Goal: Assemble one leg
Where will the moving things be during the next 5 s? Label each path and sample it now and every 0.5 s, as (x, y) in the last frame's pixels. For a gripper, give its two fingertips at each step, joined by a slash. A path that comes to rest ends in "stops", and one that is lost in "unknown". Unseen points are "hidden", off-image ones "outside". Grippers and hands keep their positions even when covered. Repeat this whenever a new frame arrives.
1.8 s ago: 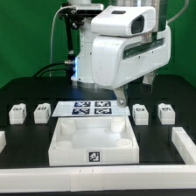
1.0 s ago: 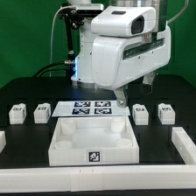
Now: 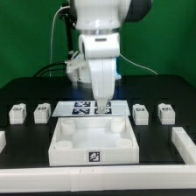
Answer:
white square tabletop: (94, 141) (94, 141) (96, 140) (97, 140) (97, 140) (114, 144) (133, 149) (141, 151) stops
gripper: (102, 110)/(100, 100) (98, 128)/(94, 116) (96, 128)/(93, 120) (94, 124)/(94, 123) (94, 124)/(94, 123) (112, 128)/(112, 127) (134, 135)/(133, 133) (135, 135)/(135, 134) (137, 141)/(132, 129) (137, 142)/(131, 129) (138, 126)/(137, 115)

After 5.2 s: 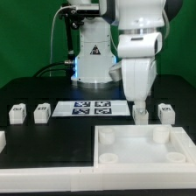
white table leg with tags: (167, 114) (167, 114) (167, 114) (167, 114) (167, 114) (167, 114) (167, 114) (167, 112) (168, 107) (169, 102) (169, 97)
gripper: (143, 113)/(147, 104) (158, 109)/(176, 102) (161, 108)/(189, 103) (161, 108)/(189, 104) (159, 108)/(187, 105) (158, 109)/(186, 106) (156, 113)/(182, 111) (158, 114)/(179, 113) (163, 114)/(174, 113) (163, 113)/(174, 113) (162, 93)/(175, 91)

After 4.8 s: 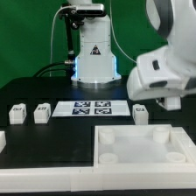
white table leg with tags: (169, 99) (168, 95) (167, 90) (168, 85) (170, 91) (172, 108) (174, 128) (177, 133) (178, 137) (176, 138) (176, 138)
gripper: (163, 101)/(175, 100) (159, 76)/(173, 73) (162, 79)/(176, 77) (162, 75)/(180, 73) (159, 84)/(176, 82) (164, 111)/(182, 109) (164, 125)/(181, 122) (169, 129)/(186, 126) (168, 135)/(184, 133) (168, 136)/(184, 133) (158, 138)/(193, 132)

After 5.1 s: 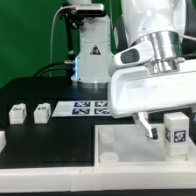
gripper: (157, 138)/(193, 132) (158, 130)/(194, 124) (154, 121)/(193, 115) (159, 125)/(194, 116) (162, 129)/outside (172, 126)/(189, 122) (166, 127)/(184, 127) (165, 125)/(177, 130) (167, 124)/(173, 129) (164, 124)/outside (158, 131)/outside

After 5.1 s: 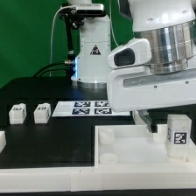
gripper: (158, 131)/outside (167, 129)/(185, 130) (175, 128)/(182, 134) (168, 128)/(190, 136) (158, 131)/outside (162, 134)/(194, 130) (169, 131)/(186, 134) (173, 131)/(181, 137) (166, 130)/(194, 135) (158, 134)/outside (159, 137)/(191, 131)

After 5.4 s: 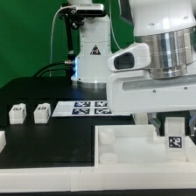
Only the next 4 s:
white square tabletop: (141, 151) (140, 149) (140, 150) (140, 150) (140, 150) (141, 150) (141, 150) (141, 147) (137, 143)
gripper: (167, 135)/(185, 134) (168, 131)/(178, 137) (174, 130)/(182, 136) (168, 131)/outside (158, 136)/outside (166, 136)/(190, 134) (172, 133)/(187, 138) (178, 132)/(182, 140) (180, 131)/(177, 140)

